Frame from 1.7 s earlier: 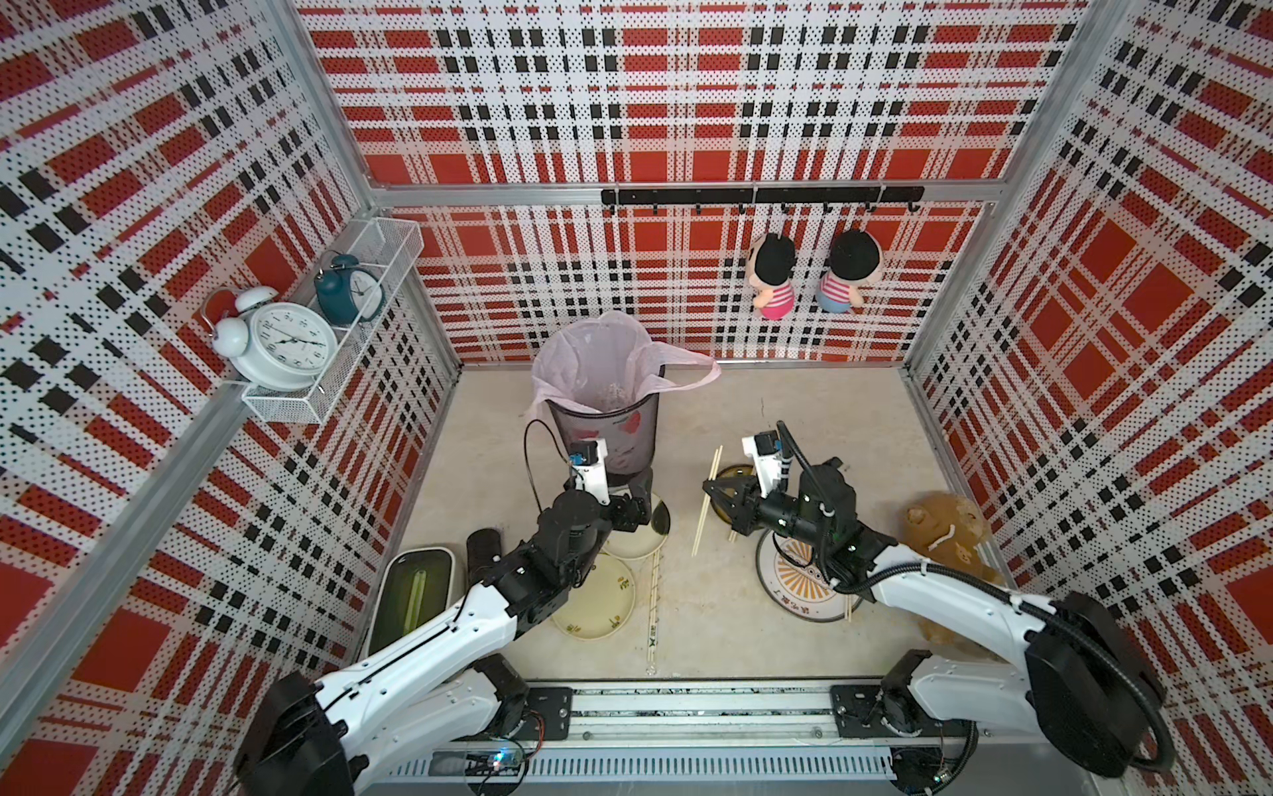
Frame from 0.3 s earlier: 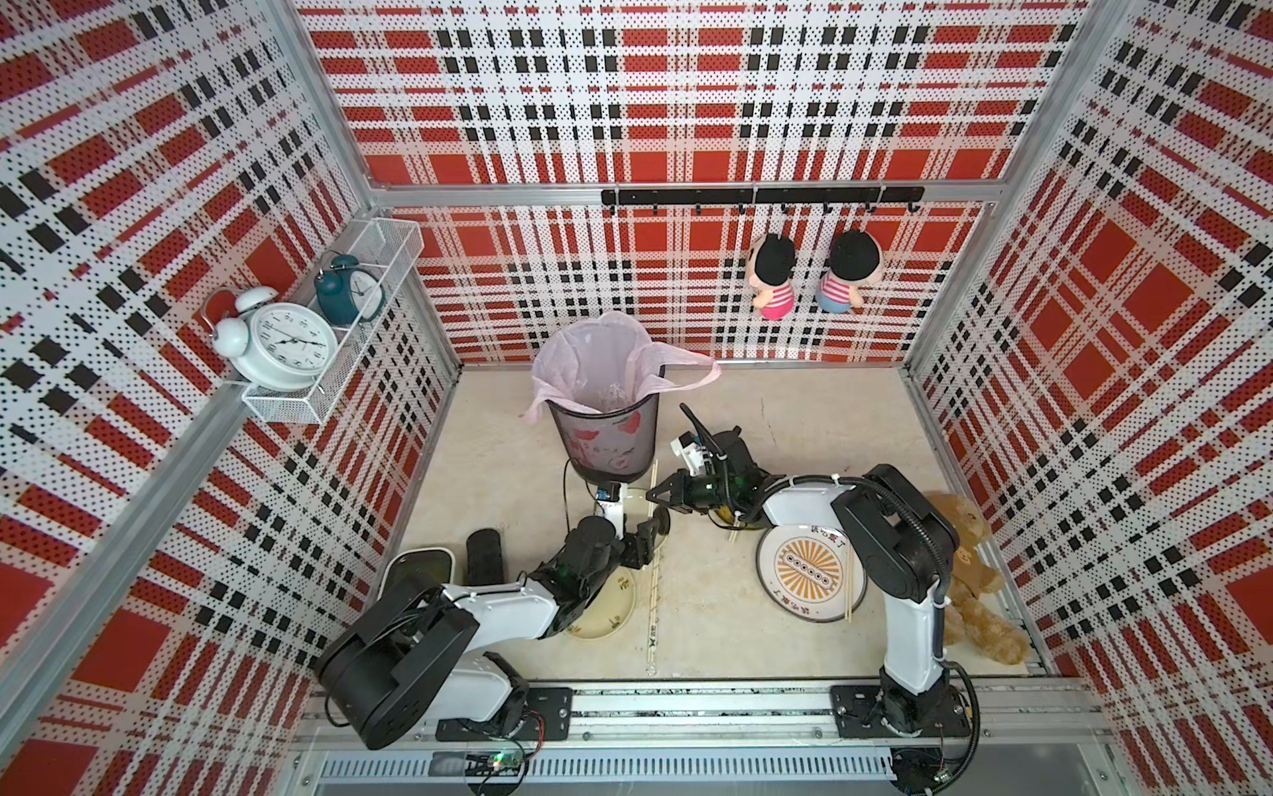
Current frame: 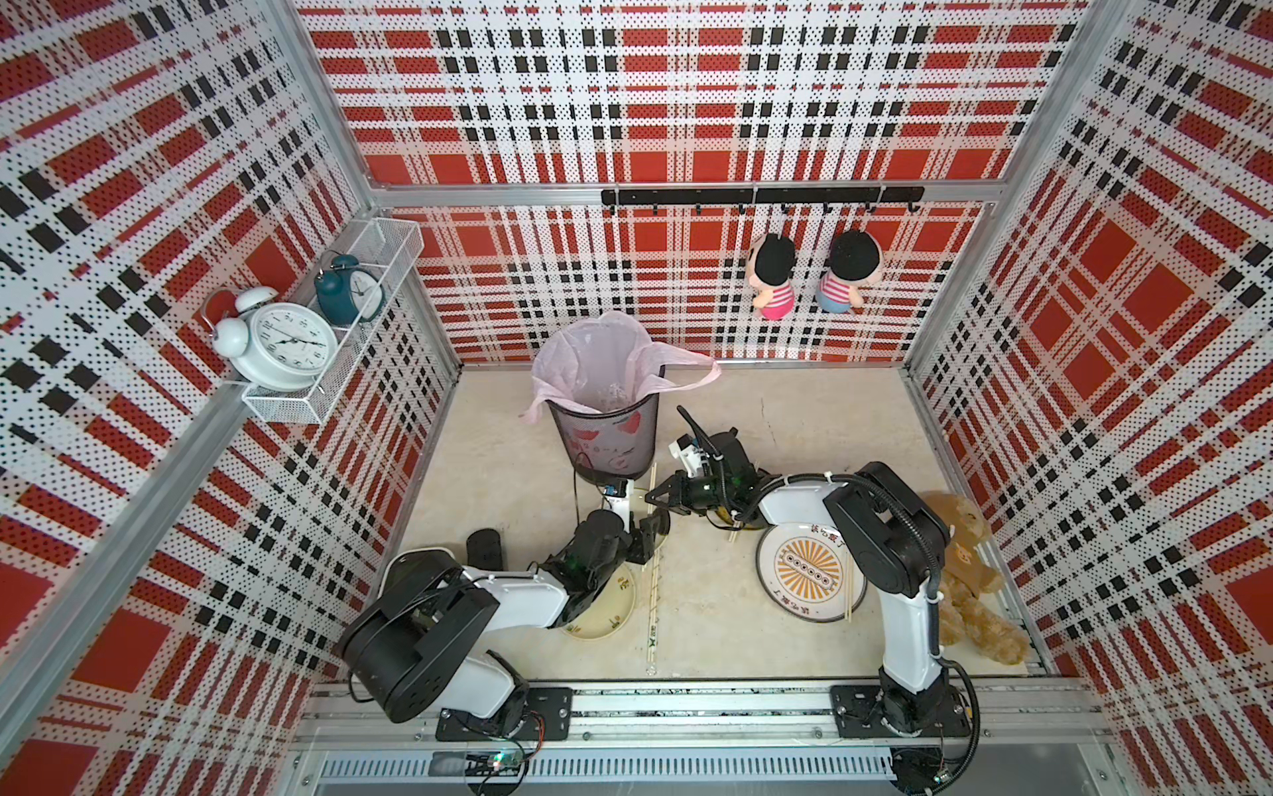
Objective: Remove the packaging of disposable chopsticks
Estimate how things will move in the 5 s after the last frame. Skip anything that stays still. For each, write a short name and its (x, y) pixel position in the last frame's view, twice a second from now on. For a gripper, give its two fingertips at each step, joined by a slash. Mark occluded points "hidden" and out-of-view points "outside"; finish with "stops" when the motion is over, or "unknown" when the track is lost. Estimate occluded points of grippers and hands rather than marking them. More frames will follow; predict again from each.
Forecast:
robot's right gripper: (646, 500)/(647, 500) (643, 499)/(645, 500) (643, 506)/(645, 507) (641, 505)/(644, 506) (643, 504)/(647, 507) (649, 502)/(653, 504) (655, 501)/(659, 502) (662, 503)/(668, 505) (676, 498)/(683, 498) (675, 519)/(684, 512) (668, 557)/(690, 539)

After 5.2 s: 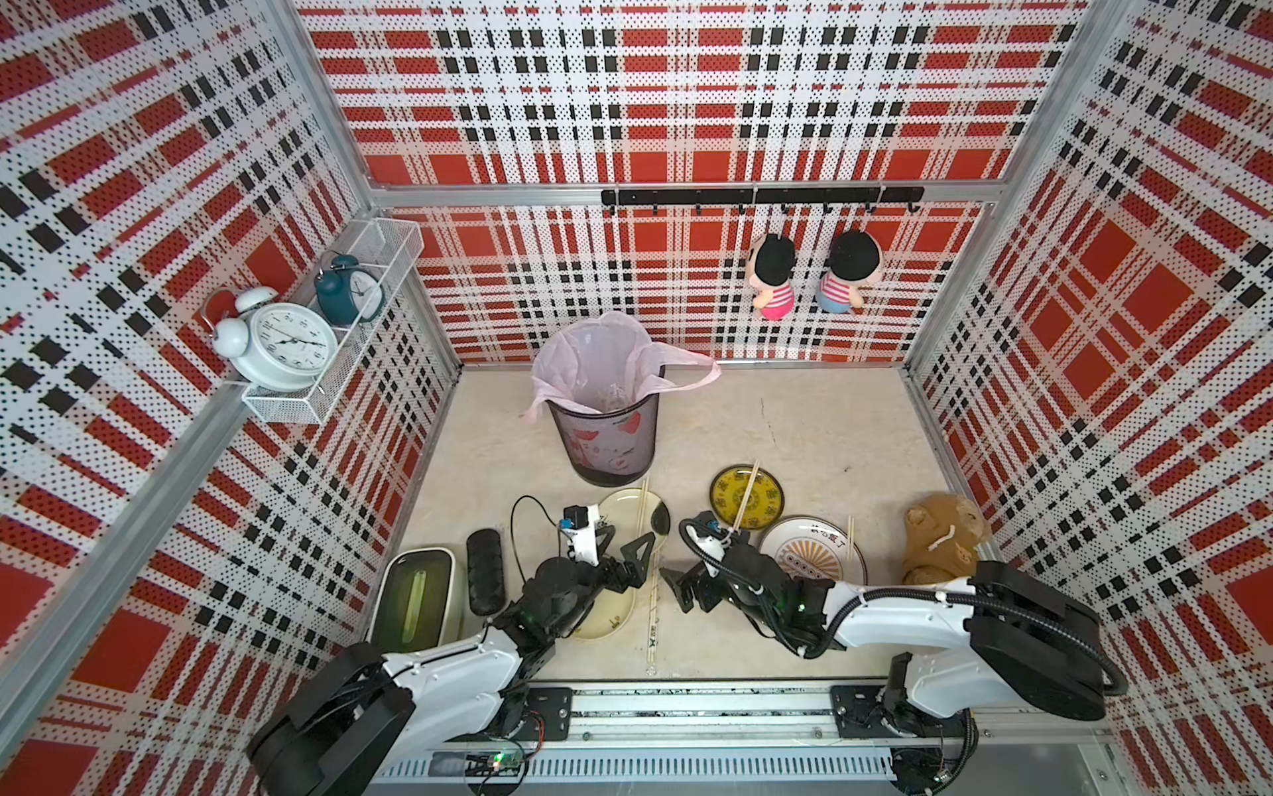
chopsticks in clear wrapper: (654, 607) (654, 607) (654, 607) (661, 607) (676, 607) (680, 607) (679, 607) (678, 607) (696, 604) stops
robot's right gripper: (664, 569)/(703, 539) (679, 559)/(721, 533) (654, 590)/(697, 563) (650, 593)/(690, 570) (678, 584)/(709, 569) (678, 590)/(707, 577) (680, 592)/(704, 582) (673, 597)/(698, 586) (698, 585)/(709, 581) (690, 586)/(702, 578) (697, 612)/(716, 601)

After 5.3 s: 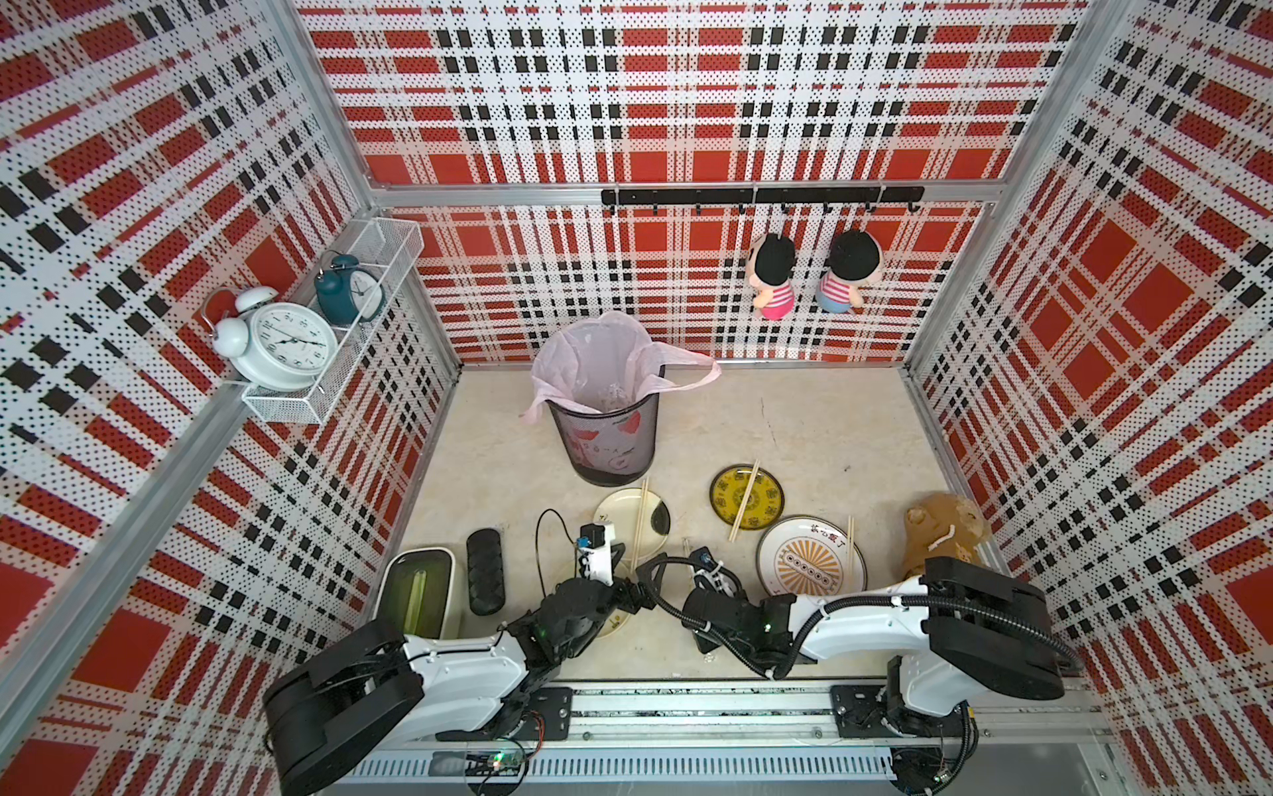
chopsticks in clear wrapper: (696, 603) (703, 595) (713, 576) (706, 548) (698, 526) (694, 529) (699, 529) (704, 529) stops
robot's left gripper: (625, 546)/(665, 557) (628, 547)/(668, 558) (638, 549)/(678, 563) (662, 535)/(691, 559) (670, 515)/(691, 547) (690, 504)/(699, 521) (697, 515)/(698, 517) (706, 497)/(708, 500) (714, 507)/(716, 510) stops
robot's right gripper: (691, 613)/(707, 606) (705, 603)/(709, 602) (719, 596)/(722, 595) (713, 573)/(715, 571) (710, 547)/(712, 545) (709, 561)/(710, 558) (707, 565)/(709, 557) (706, 574)/(714, 536) (704, 571)/(708, 551) (703, 569)/(704, 559) (703, 566)/(704, 563)

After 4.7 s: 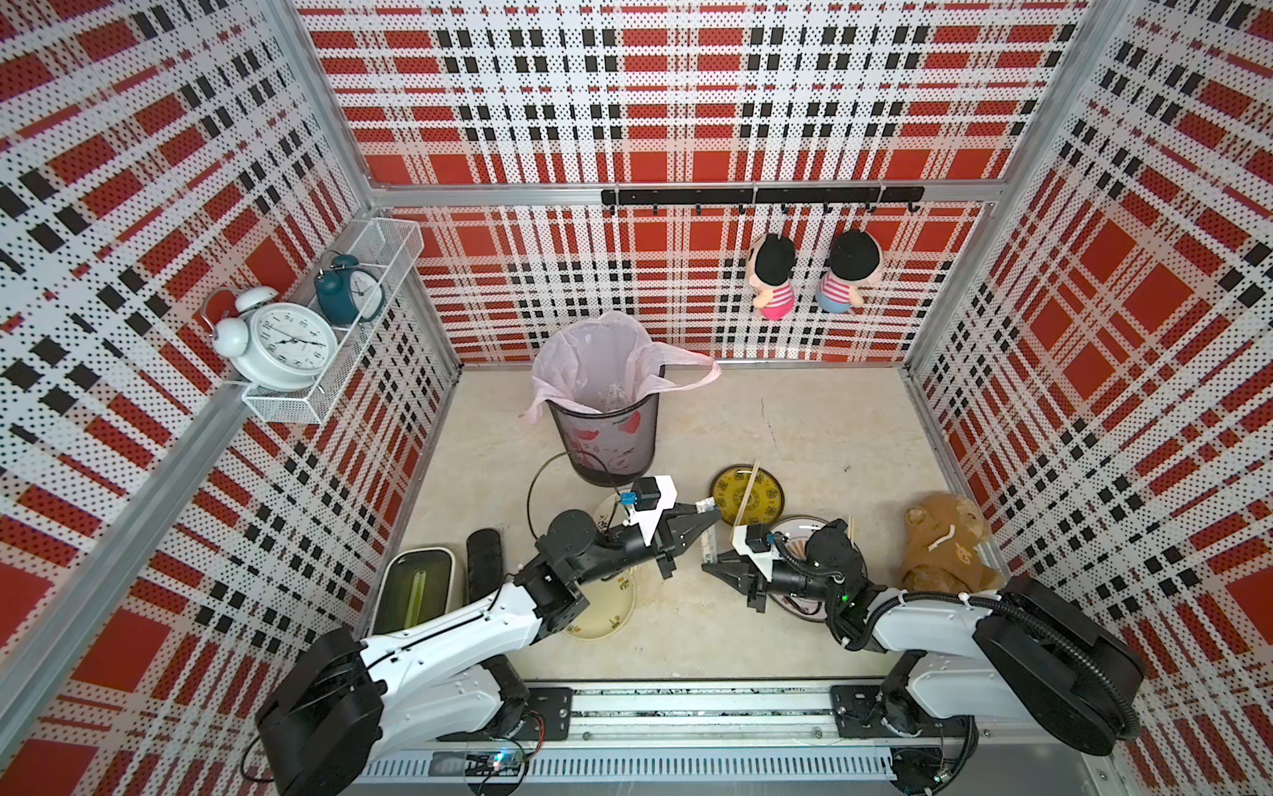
robot's left gripper: (719, 510)/(720, 514) (717, 504)/(726, 528) (714, 512)/(714, 515) (715, 509)/(716, 512) (715, 512)/(715, 515) (713, 509)/(715, 513) (714, 512)/(715, 515) (717, 511)/(718, 514) (722, 544)/(724, 548) (714, 529)/(720, 549) (700, 486)/(711, 530)

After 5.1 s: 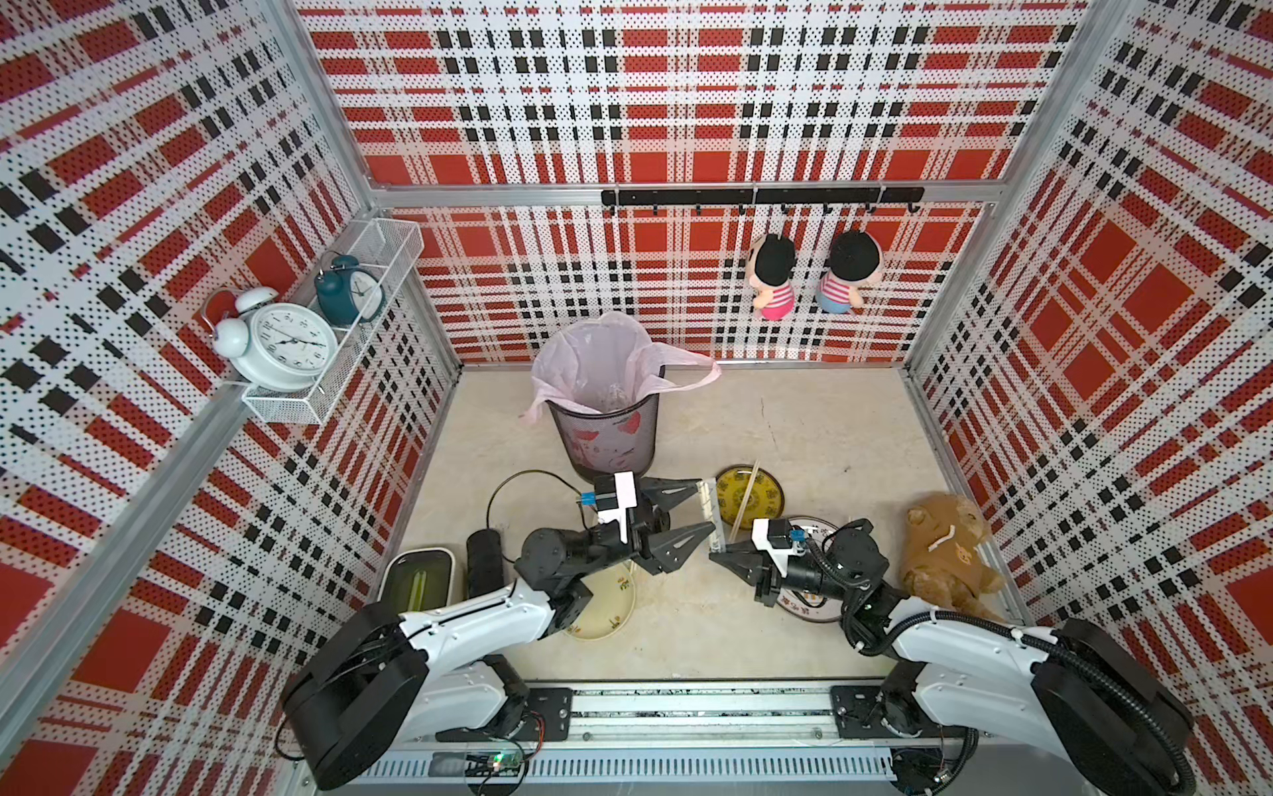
robot's left gripper: (701, 482)/(712, 523) (715, 489)/(716, 492) (714, 491)/(715, 494) (710, 503)/(711, 506) (713, 505)/(714, 509) (714, 514)/(715, 517) (721, 527)/(722, 532) (721, 529)/(727, 546) (705, 484)/(720, 526) (724, 496)/(725, 501) (728, 514)/(729, 518)

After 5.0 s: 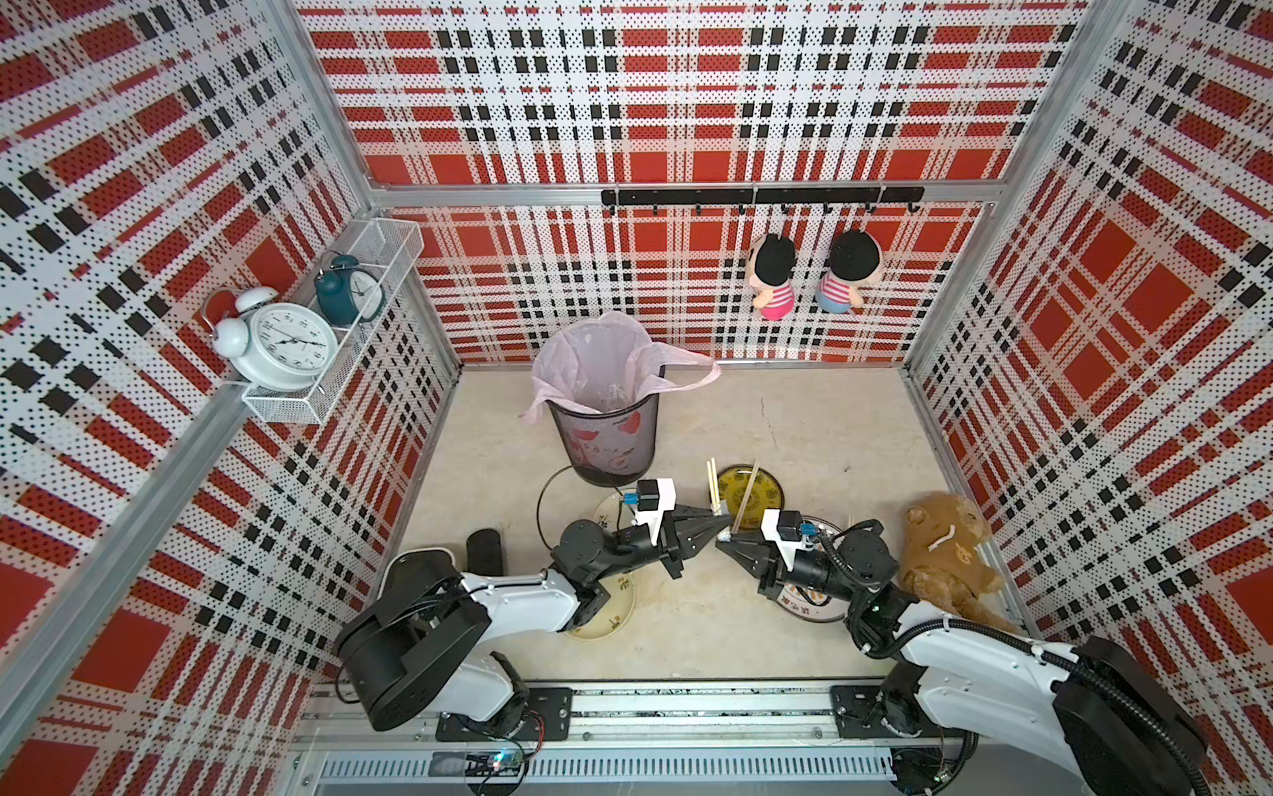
chopsticks in clear wrapper: (716, 503) (714, 503) (708, 507) (706, 513) (700, 511) (705, 520) (708, 525) stops
robot's left gripper: (728, 514)/(729, 518) (728, 521)/(730, 526) (726, 533)/(728, 537) (722, 535)/(723, 539) (712, 536)/(713, 539) (714, 549)/(715, 552) (715, 554)/(716, 557) (718, 556)/(718, 559) (717, 557)/(718, 560) (717, 556)/(719, 559) (713, 535)/(721, 559)
robot's right gripper: (716, 544)/(717, 540) (716, 546)/(717, 543) (715, 549)/(716, 545) (712, 565)/(718, 536) (712, 558)/(730, 504) (699, 527)/(706, 501) (701, 522)/(703, 513) (701, 523)/(702, 517) stops

